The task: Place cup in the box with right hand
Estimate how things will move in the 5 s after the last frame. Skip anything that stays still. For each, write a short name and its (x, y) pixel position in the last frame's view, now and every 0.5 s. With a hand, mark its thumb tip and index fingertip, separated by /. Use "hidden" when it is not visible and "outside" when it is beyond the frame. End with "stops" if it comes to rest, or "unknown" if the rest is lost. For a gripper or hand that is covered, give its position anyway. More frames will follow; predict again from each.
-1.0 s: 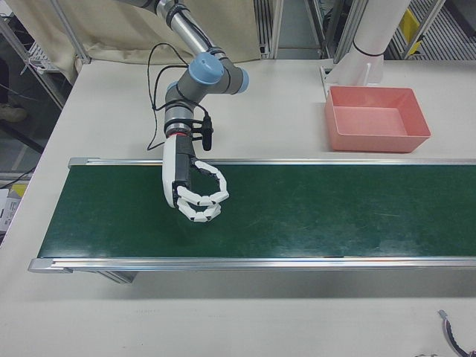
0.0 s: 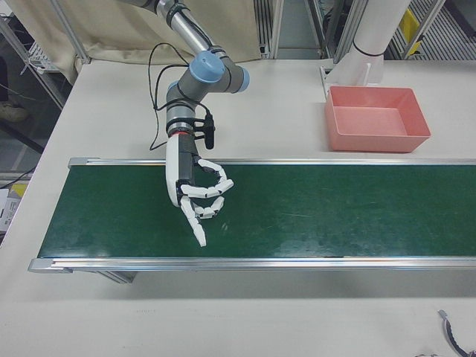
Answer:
blue plastic cup: hidden hidden hidden (475, 200) (455, 200) (416, 199) (369, 199) (314, 199) (269, 196) (229, 191) (190, 186)
five-fingered robot hand: (222, 183)/(233, 183) (227, 191)/(229, 209) (234, 187)/(227, 219) (244, 179)/(225, 222) (247, 176)/(224, 223) (247, 177)/(224, 222) (246, 173)/(224, 220) (247, 166)/(225, 219) (238, 167)/(220, 214) (224, 174)/(210, 206) (209, 181)/(201, 197)

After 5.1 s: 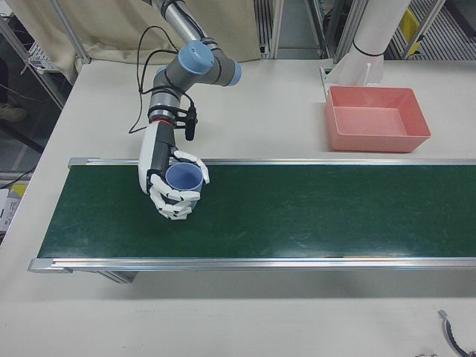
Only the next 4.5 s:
blue plastic cup: (184, 185) (246, 156) (308, 127) (348, 108) (388, 89) (395, 82) (393, 91) (390, 109) (387, 125) (388, 126)
five-fingered robot hand: (207, 182)/(199, 196) (268, 148)/(265, 159) (328, 114)/(330, 123) (364, 93)/(371, 103) (400, 73)/(413, 84) (404, 66)/(429, 79) (403, 68)/(435, 83) (405, 73)/(438, 91) (402, 81)/(434, 102) (344, 121)/(364, 145)

